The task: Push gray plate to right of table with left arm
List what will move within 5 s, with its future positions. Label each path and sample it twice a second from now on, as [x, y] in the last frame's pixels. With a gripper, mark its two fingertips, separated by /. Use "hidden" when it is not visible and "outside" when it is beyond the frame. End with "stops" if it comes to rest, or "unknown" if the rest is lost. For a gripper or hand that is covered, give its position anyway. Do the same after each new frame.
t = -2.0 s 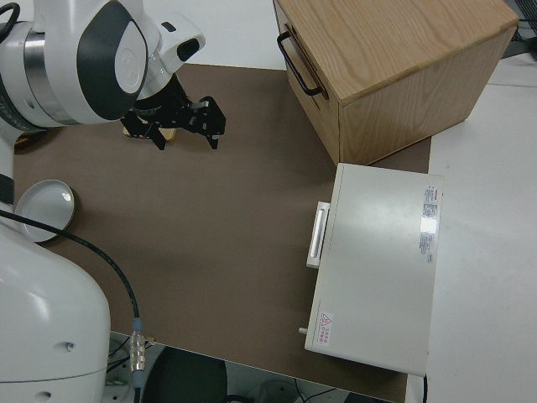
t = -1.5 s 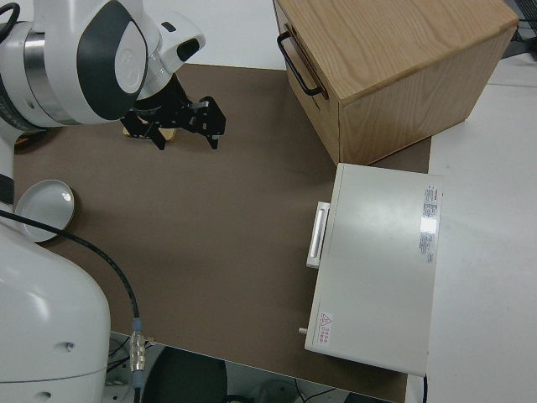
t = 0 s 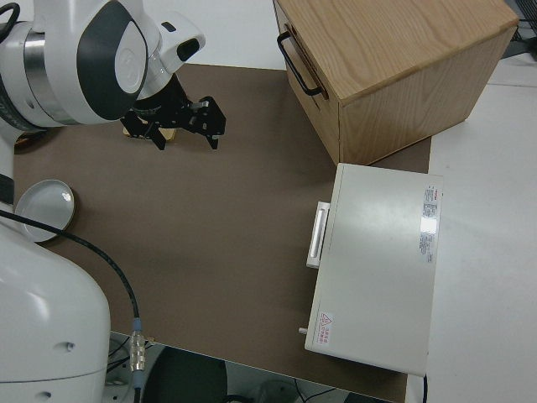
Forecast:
left gripper: outside outside outside outside outside outside [18, 194]/[3, 218] [27, 204]/[9, 227] [29, 205]/[11, 227] [26, 206]/[14, 222] [22, 207]/[17, 215]

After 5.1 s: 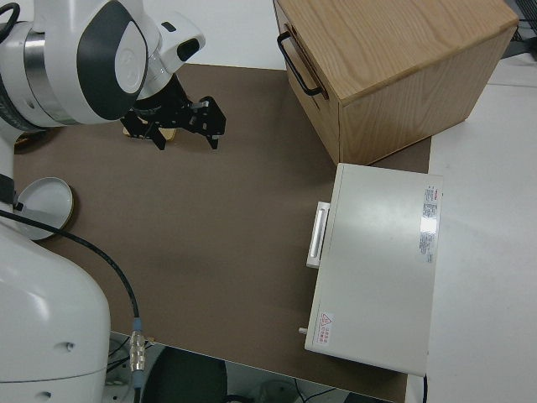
gray plate: [43, 208] [51, 208] [71, 212] [92, 215] [115, 217] [139, 219] [160, 219] [186, 221] [206, 223] [214, 225] [219, 226]
left gripper: [22, 207]/[18, 214] [30, 209]/[25, 214] [49, 214]/[45, 219] [68, 219]/[65, 223] [91, 223]/[88, 227] [114, 228]/[111, 231] [134, 228]/[132, 232] [159, 232]/[157, 234] [179, 236]/[177, 238] [188, 236]/[183, 239] [196, 229]/[183, 237]

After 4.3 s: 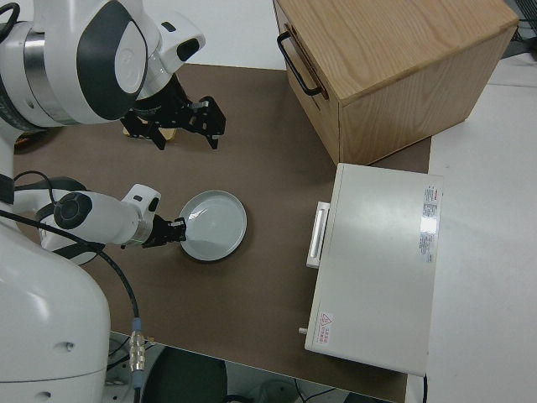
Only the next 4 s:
gray plate: [212, 225] [218, 226] [223, 227] stops
left gripper: [185, 238]/[183, 240] [193, 231]/[183, 238] [201, 225]/[184, 236] [196, 209]/[171, 223] [166, 174]/[134, 191] outside outside outside outside

